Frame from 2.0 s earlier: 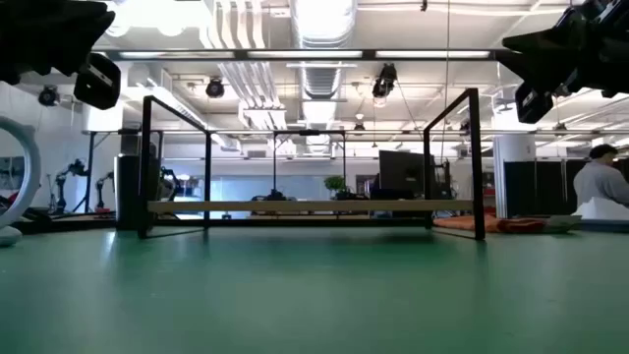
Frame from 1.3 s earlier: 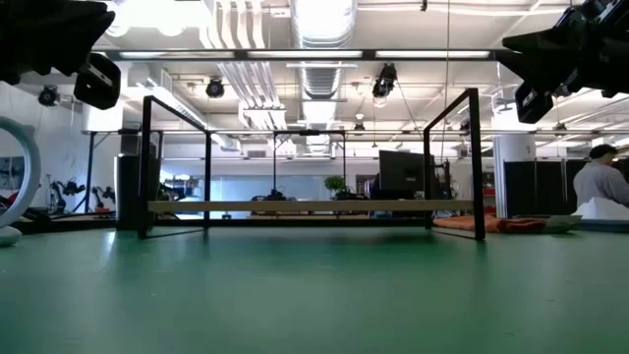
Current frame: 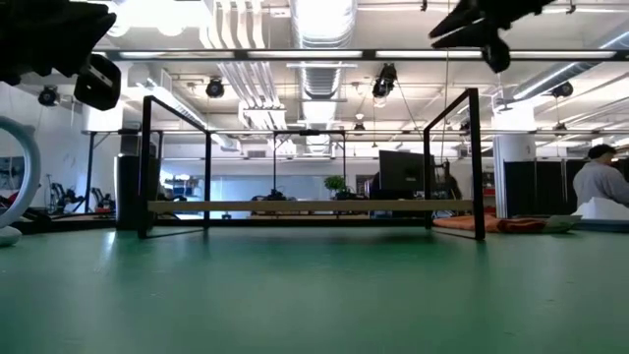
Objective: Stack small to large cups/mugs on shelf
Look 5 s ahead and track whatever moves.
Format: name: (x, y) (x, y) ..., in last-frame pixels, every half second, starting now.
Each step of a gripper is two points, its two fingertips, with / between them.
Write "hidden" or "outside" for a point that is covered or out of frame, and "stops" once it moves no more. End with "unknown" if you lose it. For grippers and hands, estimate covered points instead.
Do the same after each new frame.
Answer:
robot's left gripper: (115, 28)/(111, 24) outside outside outside outside outside outside outside (205, 41)/(206, 39) (229, 62)/(229, 60) (175, 70)/(175, 70)
robot's right gripper: (425, 39)/(428, 46) outside outside outside outside/(462, 3) outside outside outside outside outside outside

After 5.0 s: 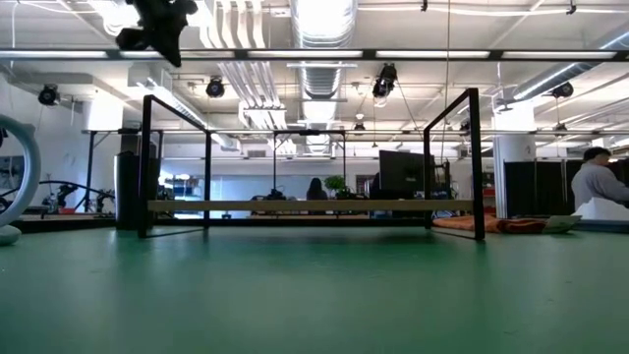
tall black cup: (137, 192) (137, 192) (137, 192) (137, 192) (138, 192) (173, 168) (216, 138) (258, 108) (225, 148) (230, 150) (235, 152)
robot's left gripper: (175, 70)/(175, 70) (144, 126)/(144, 126) (134, 132)/(138, 130) (138, 149)/(150, 147) (131, 162)/(136, 162) (143, 132)/(143, 132) (211, 62)/(211, 62) (243, 88)/(243, 88) (215, 117)/(215, 117) (224, 120)/(224, 120) (223, 117)/(227, 115)
robot's right gripper: outside outside (435, 0)/(437, 4) outside outside outside outside/(432, 2) (427, 15)/(430, 19) (413, 41)/(416, 46) (413, 45)/(416, 50) (414, 39)/(422, 50)

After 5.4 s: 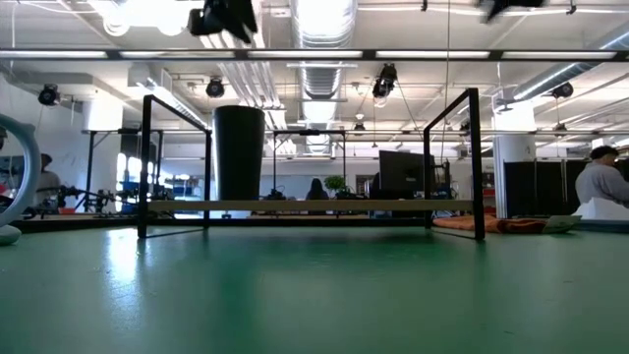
brown and teal glazed mug: hidden hidden hidden hidden hidden (541, 81) (374, 68) (358, 102) (341, 135) (330, 156) (327, 158)
robot's left gripper: (249, 37)/(254, 28) (208, 2)/outside outside outside outside outside (183, 6)/outside outside stops
robot's right gripper: (481, 14)/(488, 28) outside outside outside outside (507, 92)/(507, 94) (366, 80)/(367, 81) (333, 137)/(333, 138) (325, 148)/(325, 149) (323, 151)/(324, 151) (328, 148)/(332, 151)

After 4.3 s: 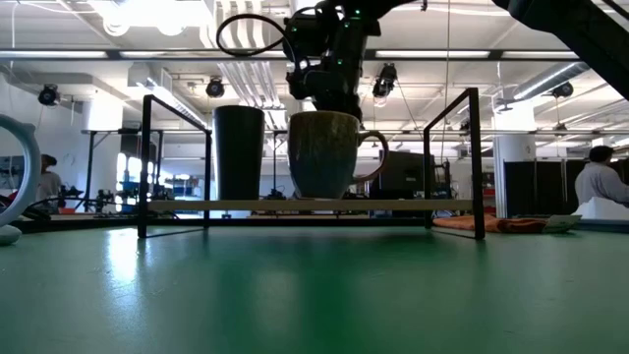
light blue mug: (14, 172) (14, 172) (14, 172) (14, 172) (14, 172) (11, 169) (22, 145) (164, 51) (310, 16) (393, 65) (402, 105)
robot's left gripper: outside outside (164, 3)/outside outside outside outside outside (146, 4)/(146, 4) (316, 20)/(316, 20) (389, 68)/(389, 68) (388, 102)/(388, 102)
robot's right gripper: (325, 150)/(326, 151) (322, 150)/(325, 152) (330, 102)/(335, 107) (379, 1)/(385, 12) (396, 10)/(403, 19) (396, 36)/(402, 43) (411, 29)/(418, 36) (462, 27)/(469, 34) (469, 50)/(475, 55) (477, 24)/(482, 27) (471, 22)/(475, 25)

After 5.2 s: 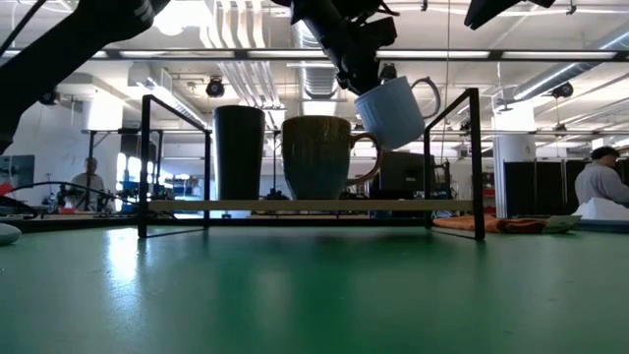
light blue mug: (394, 112) (389, 127) (395, 145) (397, 141) (399, 138) (396, 138) (396, 135) (395, 136) (389, 142) (385, 154) (380, 167)
robot's left gripper: (383, 106)/(383, 106) (379, 119)/(379, 119) (386, 134)/(386, 134) (388, 133)/(388, 133) (393, 129)/(393, 129) (389, 129)/(389, 129) (387, 127)/(387, 127) (385, 129)/(385, 129) (380, 135)/(380, 135) (380, 146)/(381, 145) (377, 132)/(378, 131)
robot's right gripper: (466, 27)/(470, 29) (464, 26)/(469, 29) (460, 28)/(464, 31) (459, 65)/(460, 66) (433, 77)/(433, 77) (427, 94)/(428, 97) (422, 82)/(425, 86) (491, 98)/(496, 103) (477, 93)/(483, 100) (470, 100)/(476, 105) (470, 100)/(476, 105)

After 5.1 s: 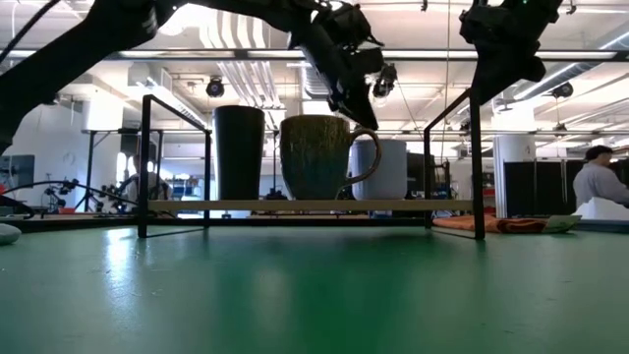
light blue mug: (379, 169) (379, 169) (391, 167) (393, 166) (394, 166) (394, 166) (394, 166) (394, 166) (403, 162) (412, 160) (430, 160)
robot's left gripper: (371, 131)/(372, 130) (360, 159)/(361, 158) (388, 145)/(389, 142) (368, 131)/(369, 129) (338, 128)/(340, 125) (332, 78)/(334, 74) (282, 45)/(284, 40) (232, 19)/(235, 14) (193, 52)/(197, 46) (192, 59)/(197, 54) (201, 57)/(205, 51)
robot's right gripper: (470, 100)/(476, 105) (471, 100)/(476, 104) (471, 101)/(476, 104) (471, 101)/(476, 104) (468, 100)/(469, 102) (445, 70)/(446, 72) (395, 100)/(396, 105) (384, 122)/(382, 125) (381, 146)/(378, 148) (383, 148)/(382, 149) (397, 138)/(394, 140)

